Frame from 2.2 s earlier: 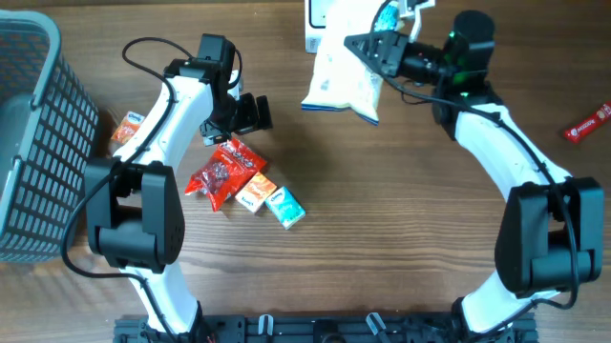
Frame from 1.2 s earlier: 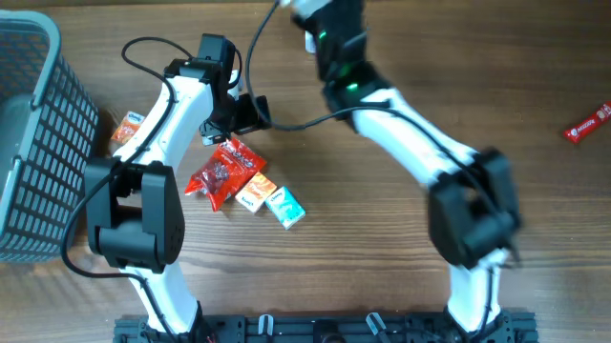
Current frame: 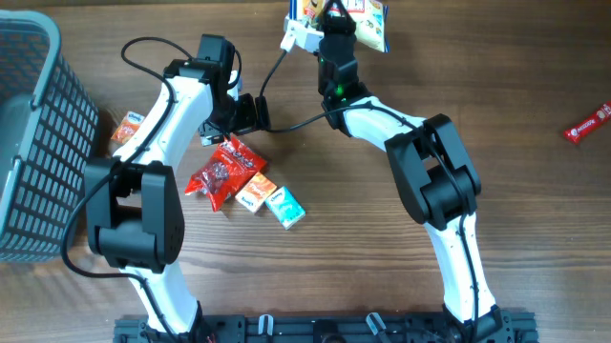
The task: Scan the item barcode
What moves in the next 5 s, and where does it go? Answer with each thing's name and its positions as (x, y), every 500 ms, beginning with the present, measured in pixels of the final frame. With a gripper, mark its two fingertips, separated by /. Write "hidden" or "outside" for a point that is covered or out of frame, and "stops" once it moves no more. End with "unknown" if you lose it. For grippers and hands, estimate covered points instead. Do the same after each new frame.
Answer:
white and blue snack bag: (339, 15) (397, 15) (513, 63) (592, 93) (585, 100) (571, 107) (576, 107) stops
robot's left gripper: (226, 138)/(267, 127) (226, 138)/(267, 127) (226, 138)/(267, 127) (226, 138)/(267, 126) (226, 138)/(267, 126) (226, 138)/(267, 126) (226, 138)/(267, 126) (226, 138)/(267, 126) (243, 145)/(282, 130) (240, 158)/(279, 140) (139, 174)/(182, 140)
robot's right gripper: outside outside (565, 35)/(567, 36) outside outside (606, 73)/outside outside (567, 83)/(564, 121) (439, 105)/(459, 118) (375, 117)/(416, 126) (359, 123)/(402, 132)

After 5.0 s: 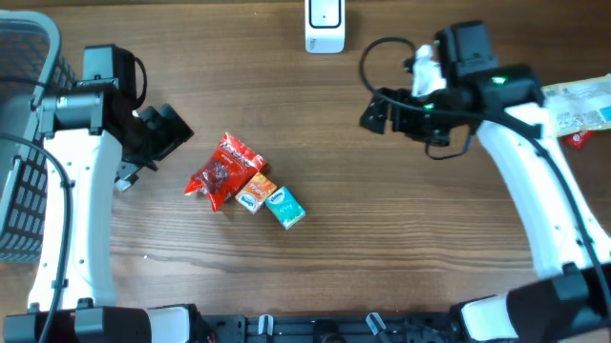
robot's left gripper: (139, 174)/(182, 140) (149, 200)/(190, 168) (171, 198)/(207, 168) (194, 205)/(224, 179) (214, 189)/(228, 177) (213, 200)/(227, 186) (208, 193)/(221, 175) (215, 183)/(215, 183) (247, 137)/(247, 137) (187, 139)/(206, 123) (83, 187)/(118, 138)
robot's right gripper: (359, 123)/(402, 132) (288, 150)/(330, 148) (286, 149)/(329, 147) (288, 148)/(332, 147) (288, 148)/(332, 147) (290, 149)/(333, 148) (291, 149)/(335, 147) (291, 149)/(335, 147) (316, 134)/(359, 138) (311, 112)/(344, 116) (236, 145)/(277, 148)

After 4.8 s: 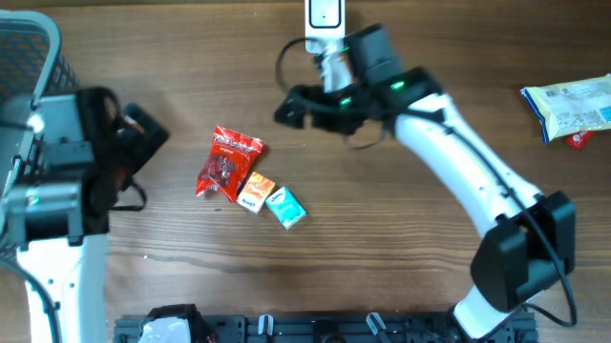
teal tissue pack: (285, 208) (285, 208) (286, 209) (290, 212) (290, 212) (290, 212) (290, 212) hidden hidden hidden (308, 193)
robot's left gripper: (106, 170)/(146, 127) (75, 205)/(108, 154) (77, 208)/(109, 157) (77, 211)/(110, 159) (77, 211)/(111, 159) (77, 211)/(111, 159) (80, 210)/(113, 158) stops
robot's right gripper: (270, 122)/(307, 126) (204, 164)/(245, 168) (203, 164)/(241, 169) (232, 153)/(270, 161) (218, 159)/(258, 165) (252, 153)/(295, 155) (279, 182)/(318, 162) (281, 232)/(307, 208) (280, 227)/(297, 210) (290, 217)/(290, 217) (298, 197)/(298, 197)

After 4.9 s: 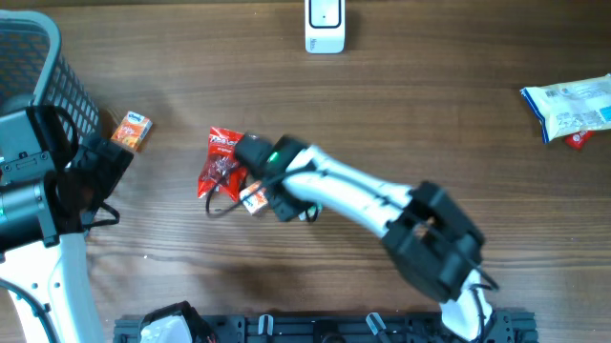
teal tissue pack: (305, 203) (324, 154) (326, 187) (326, 188) (327, 188) (327, 189) (327, 189) (327, 189) (327, 183) (361, 143) (393, 108)
robot's right gripper: (300, 205)/(300, 205) (329, 156)/(329, 156) (331, 185)/(333, 188) (345, 182)/(371, 195) (339, 185)/(371, 182) (312, 201)/(354, 182) (311, 198)/(340, 187) (319, 192)/(341, 185) (322, 191)/(324, 190) (361, 139)/(362, 140) (405, 101)/(404, 102)

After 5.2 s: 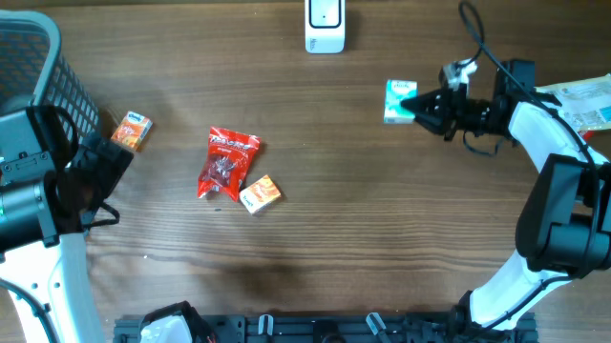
teal tissue pack: (400, 102) (393, 156) (406, 184) (412, 186) (412, 186) (412, 186) (412, 186) (397, 177) (331, 152) (321, 173) (329, 169)
robot's right gripper: (402, 106)/(402, 108) (390, 170)/(392, 172) (417, 185)/(435, 194) (411, 171)/(442, 175) (390, 204)/(433, 200) (387, 198)/(423, 197) (401, 195)/(418, 195) (406, 192)/(409, 192) (319, 153)/(321, 153) (321, 180)/(324, 180) (331, 167)/(359, 173)

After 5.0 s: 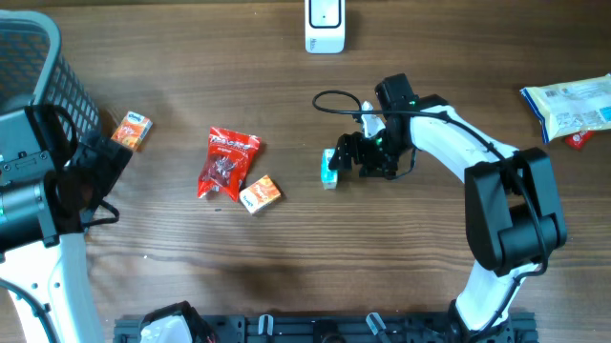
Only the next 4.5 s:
teal tissue pack: (329, 169) (329, 169) (329, 169) (329, 169) (329, 169) (319, 167) (308, 166) (308, 166) (306, 165) (301, 162)
robot's right gripper: (331, 167)/(359, 173) (357, 141)/(392, 151) (394, 158)/(426, 173) (404, 189)/(405, 189) (384, 171)/(384, 171) (333, 176)/(334, 176) (327, 178)/(327, 178) (313, 174)/(336, 184) (305, 166)/(323, 177) (308, 167)/(309, 168)

